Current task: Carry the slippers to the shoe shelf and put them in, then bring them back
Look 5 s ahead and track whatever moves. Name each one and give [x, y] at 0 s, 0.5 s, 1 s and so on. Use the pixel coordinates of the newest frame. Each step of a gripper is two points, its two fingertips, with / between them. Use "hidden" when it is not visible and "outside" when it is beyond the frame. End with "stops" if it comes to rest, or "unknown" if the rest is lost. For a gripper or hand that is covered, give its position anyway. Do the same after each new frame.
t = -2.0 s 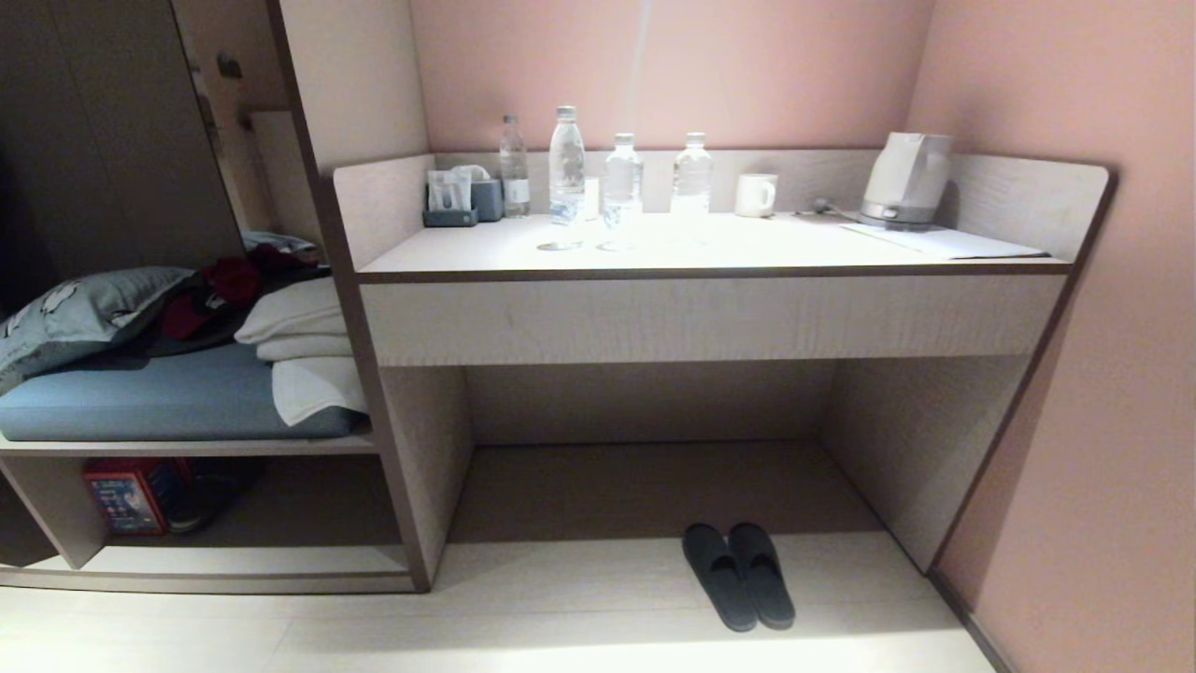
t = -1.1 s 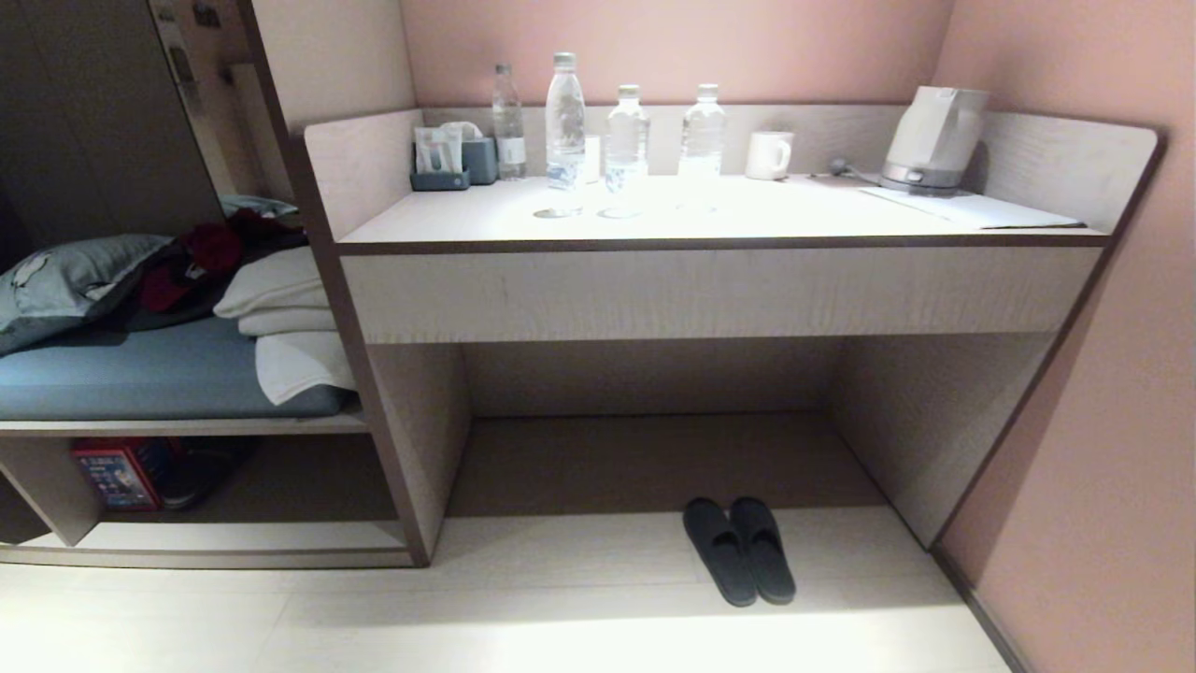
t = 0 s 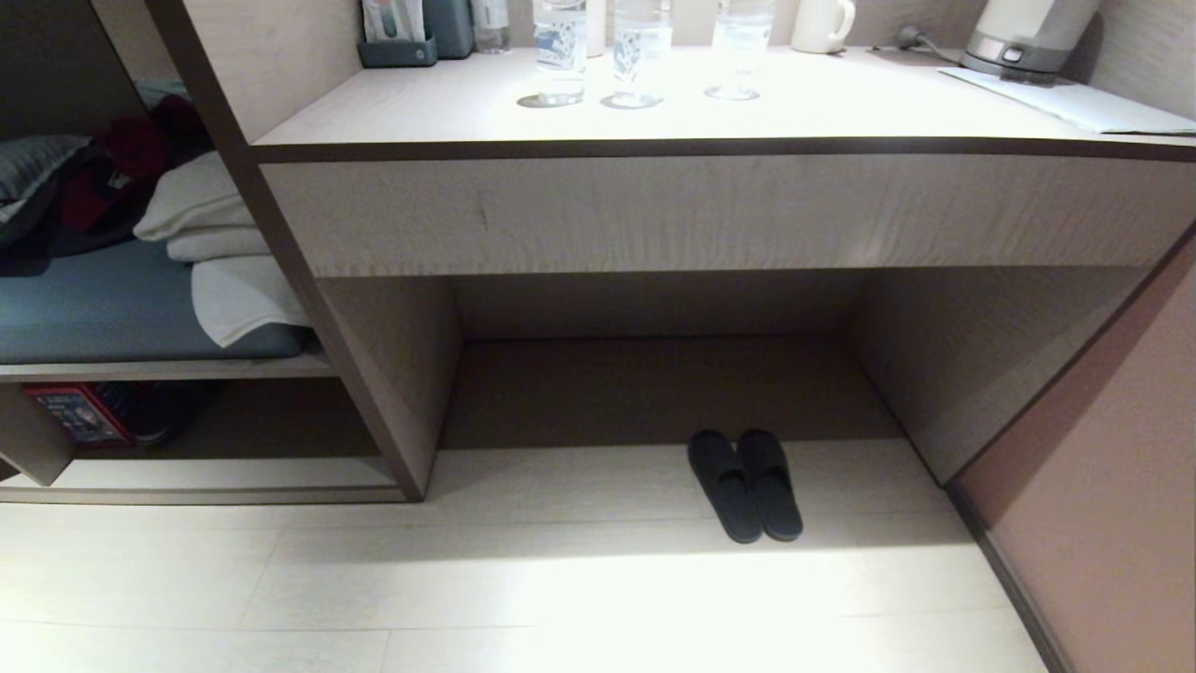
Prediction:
dark grey slipper: [723, 484] [727, 456] [734, 426] [741, 397] [751, 367] [764, 336] [780, 304] [800, 269] [828, 230] [865, 185] [905, 141]
dark grey slipper: [770, 482] [776, 454] [783, 424] [793, 395] [805, 365] [824, 334] [845, 303] [872, 269] [910, 230] [959, 185] [1011, 143]

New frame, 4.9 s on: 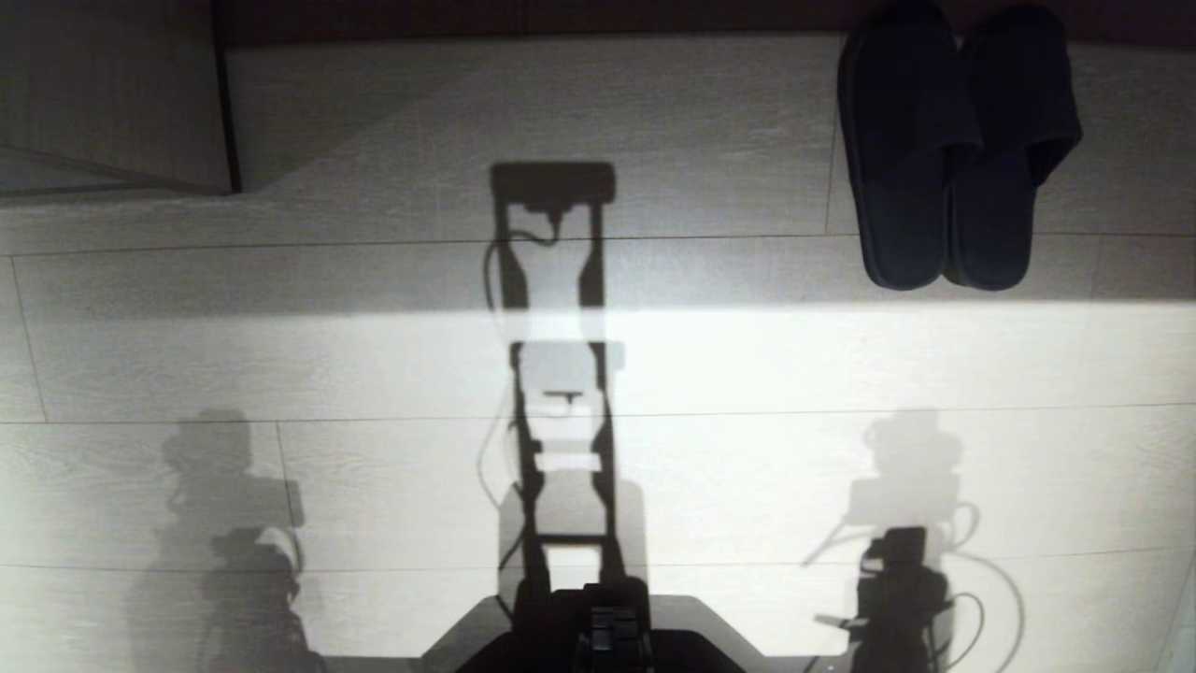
robot's right gripper: outside outside outside outside outside outside outside [1184, 493]/[1188, 493] [1114, 352]/[1118, 353] [1054, 289]/[1057, 289] [1007, 251]/[1077, 261]

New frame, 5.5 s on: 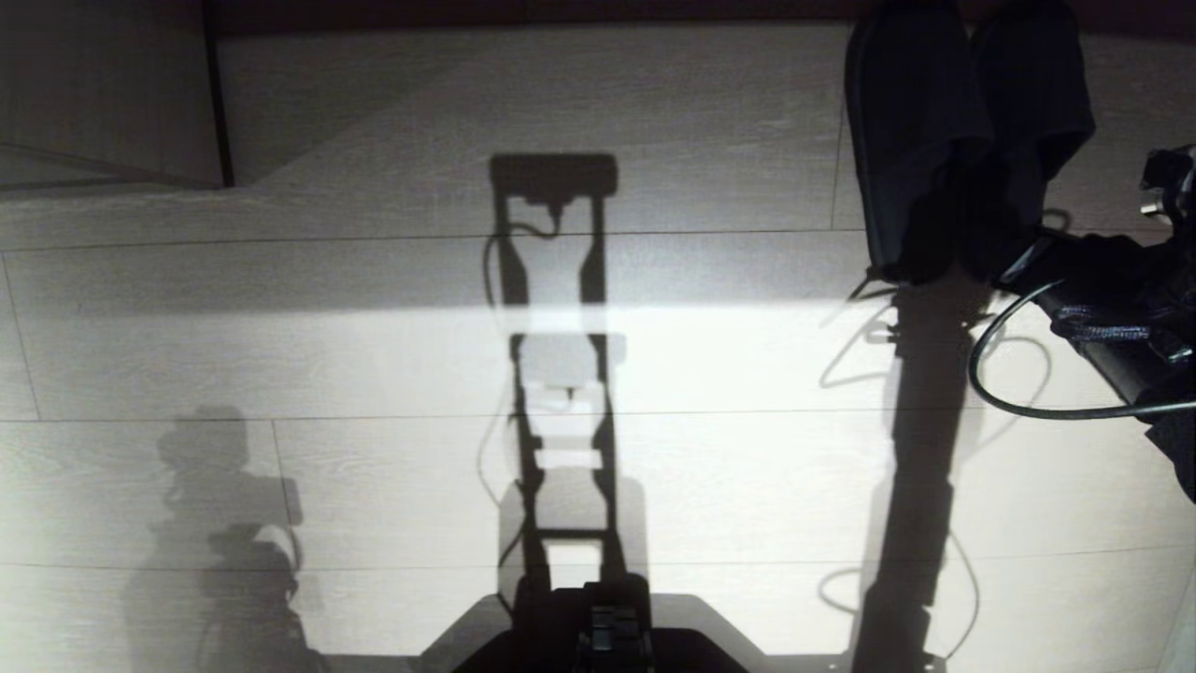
dark grey slipper: [912, 135] [912, 135] [912, 135] [912, 135] [912, 134] [910, 134] [909, 133] [907, 133] [899, 118] [944, 74] [1007, 64]
dark grey slipper: [1019, 138] [1019, 138] [1019, 138] [1019, 138] [1019, 138] [1019, 137] [1019, 137] [1017, 136] [1009, 122] [1056, 81] [1123, 74]
robot's right gripper: [977, 211]/[1060, 238] [962, 191]/[1046, 225] [955, 162]/[1041, 197] [951, 142]/[1036, 176] [940, 137]/[1024, 170] [932, 125]/[1016, 157] [917, 113]/[1001, 143] [904, 113]/[988, 141] [934, 109]/[976, 124] [981, 95]/[983, 95] [1045, 50]/[1047, 51]

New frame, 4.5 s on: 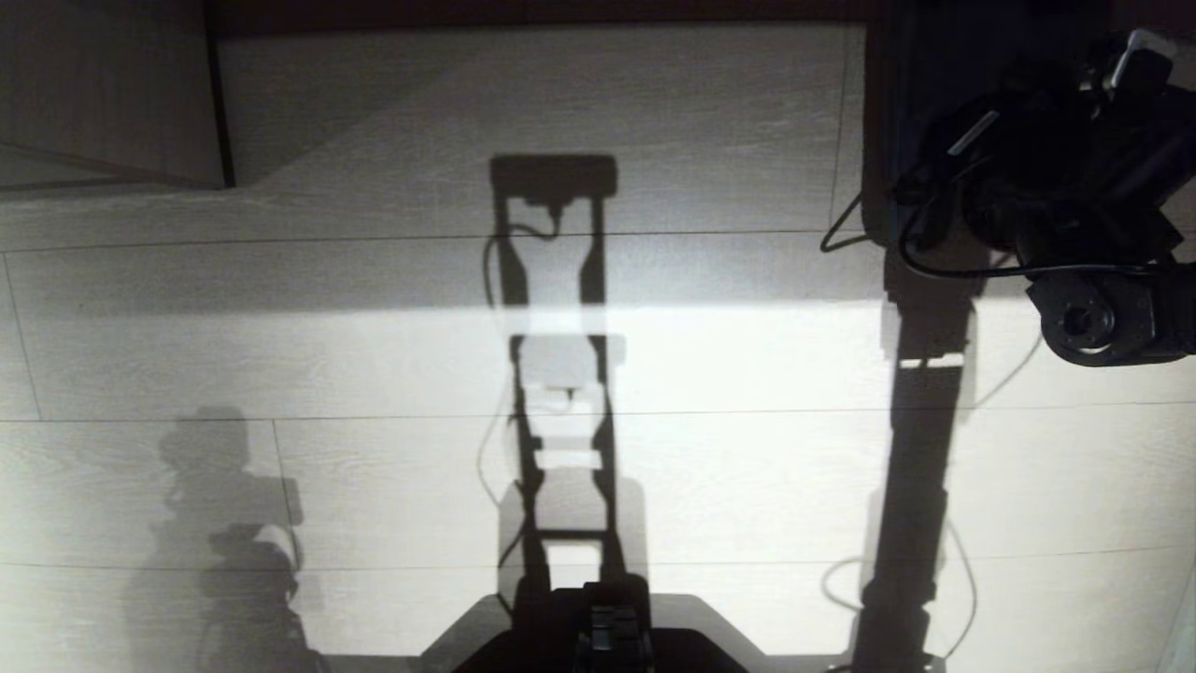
dark grey slipper: [947, 71] [1008, 68] [1020, 120] [1034, 197] [1081, 321] [1120, 439] [1124, 532] [1130, 604] [1116, 637] [1094, 658] [1084, 664]
dark grey slipper: [1060, 79] [1124, 77] [1135, 130] [1135, 201] [1159, 288] [1177, 373] [1176, 450] [1178, 514] [1182, 551] [1179, 581] [1178, 593]
robot's right gripper: [986, 91]/[988, 92] [1047, 49]/[1050, 50] [1044, 93]/[1047, 95] [1062, 183]/[1066, 184] [1118, 283]/[1122, 283] [1168, 403]/[1172, 402] [1183, 521]/[1186, 520] outside outside outside outside

